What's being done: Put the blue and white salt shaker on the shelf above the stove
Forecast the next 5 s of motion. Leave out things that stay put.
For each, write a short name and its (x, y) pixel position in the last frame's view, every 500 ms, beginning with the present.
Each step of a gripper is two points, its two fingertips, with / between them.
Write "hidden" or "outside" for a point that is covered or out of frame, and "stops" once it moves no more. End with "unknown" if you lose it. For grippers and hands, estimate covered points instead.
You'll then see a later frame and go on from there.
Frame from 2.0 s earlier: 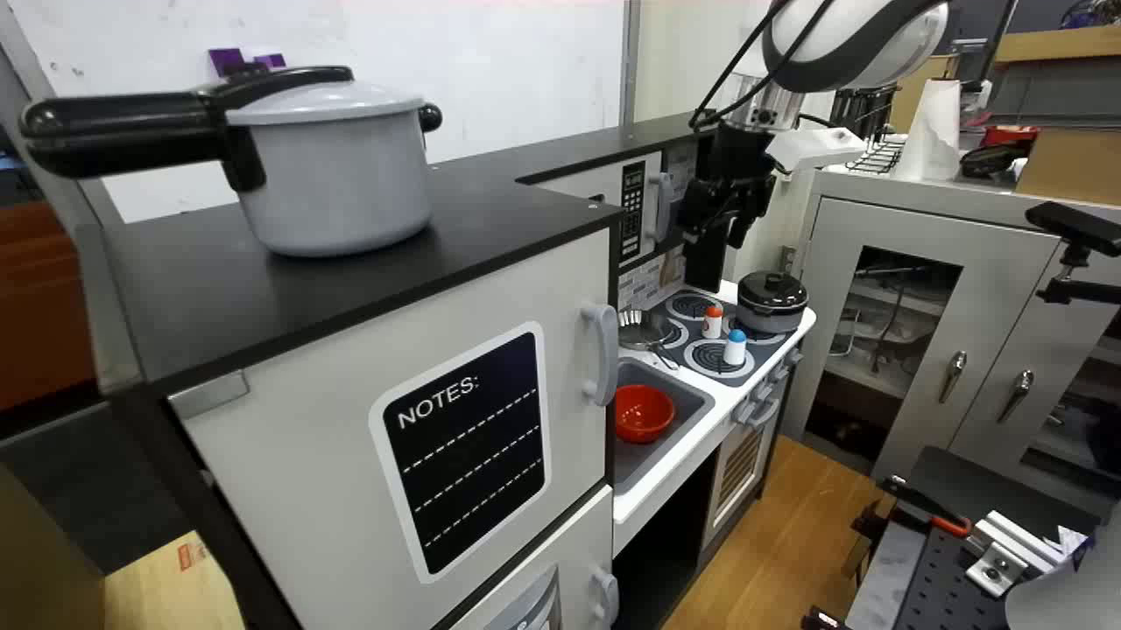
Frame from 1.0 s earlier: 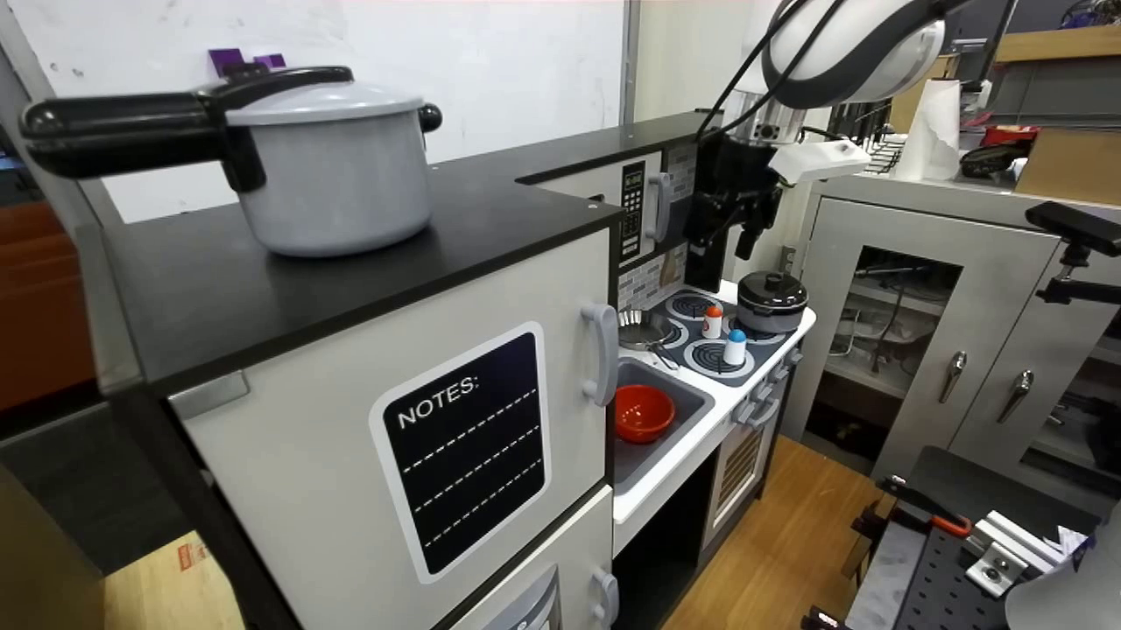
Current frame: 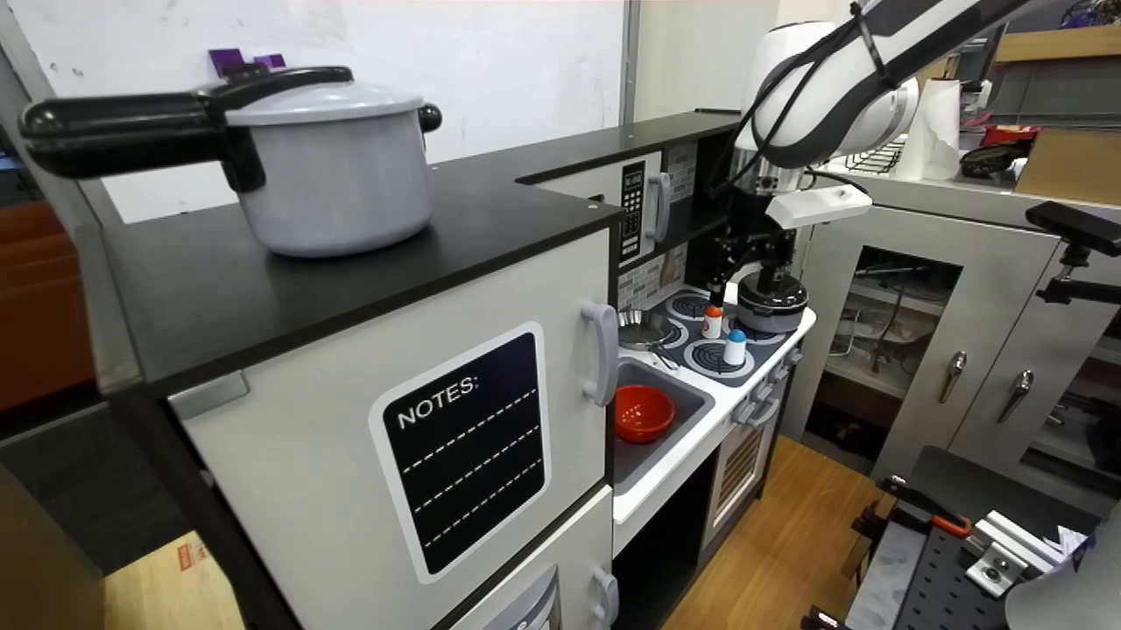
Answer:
gripper: (761, 291)/(719, 303) (762, 295)/(718, 304) (762, 298)/(718, 304) (755, 301)/(712, 307) (767, 304)/(726, 316) (763, 309)/(722, 321) (749, 316)/(709, 328) (741, 313)/(702, 326) (747, 315)/(708, 328) (753, 329)/(713, 342) (758, 334)/(716, 346)

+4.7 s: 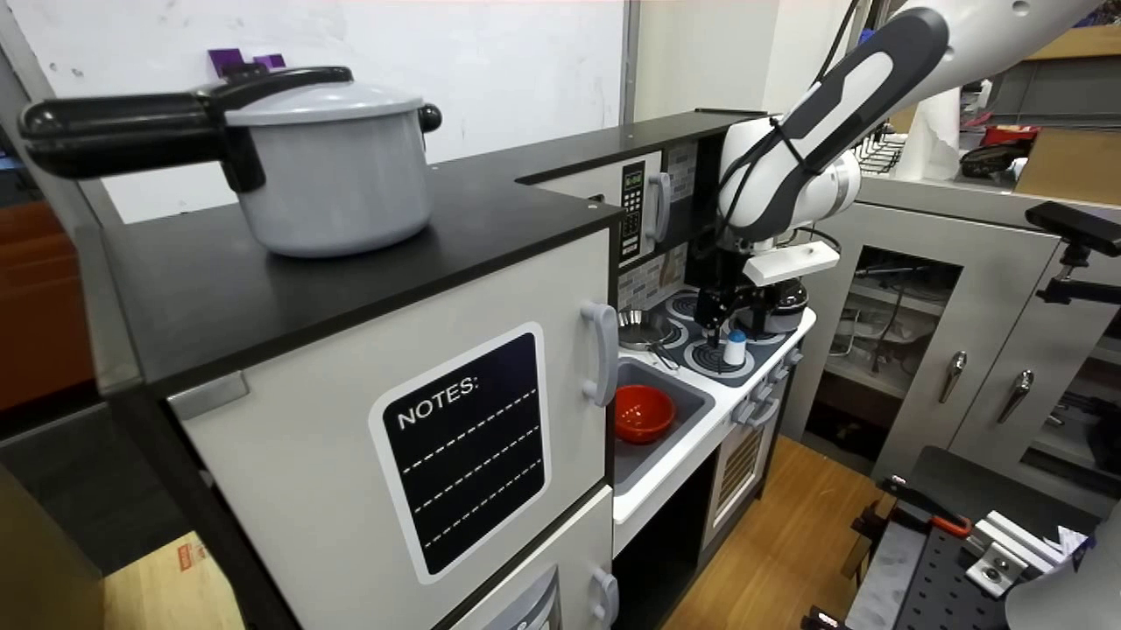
blue and white salt shaker: (736, 348) (736, 348) (736, 348) (735, 348) (730, 347) (727, 340) (731, 321) (734, 293) (732, 241) (721, 209) (709, 210)
gripper: (756, 331)/(716, 345) (757, 338)/(714, 347) (758, 337)/(716, 344) (759, 339)/(722, 345) (741, 345)/(725, 348) (739, 340)/(724, 343) (741, 317)/(726, 319) (747, 302)/(732, 305) (745, 240)/(731, 241) (733, 209)/(718, 210) (720, 199)/(706, 199)

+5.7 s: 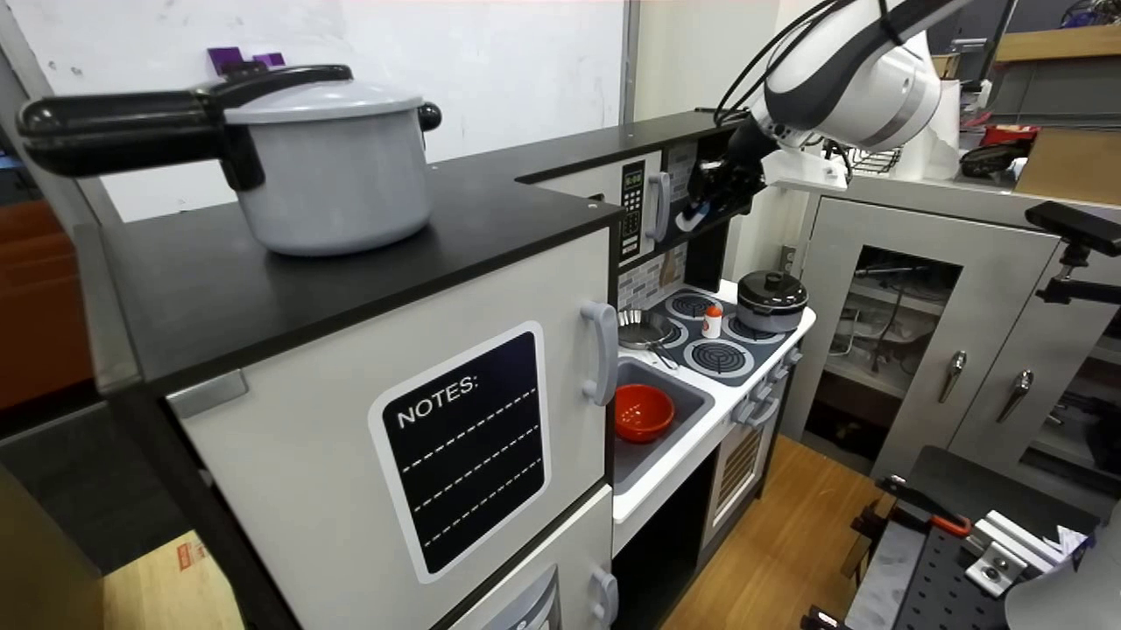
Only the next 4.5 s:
blue and white salt shaker: (692, 215) (681, 205) (671, 196) (668, 210) (667, 227) stops
gripper: (703, 215)/(689, 214) (685, 213)/(672, 212) (684, 210)/(670, 210) (685, 222)/(662, 221) (685, 223)/(652, 220) (689, 218)/(653, 216) (708, 206)/(673, 202) (755, 227)/(718, 222) (838, 226)/(787, 211) (884, 210)/(829, 188)

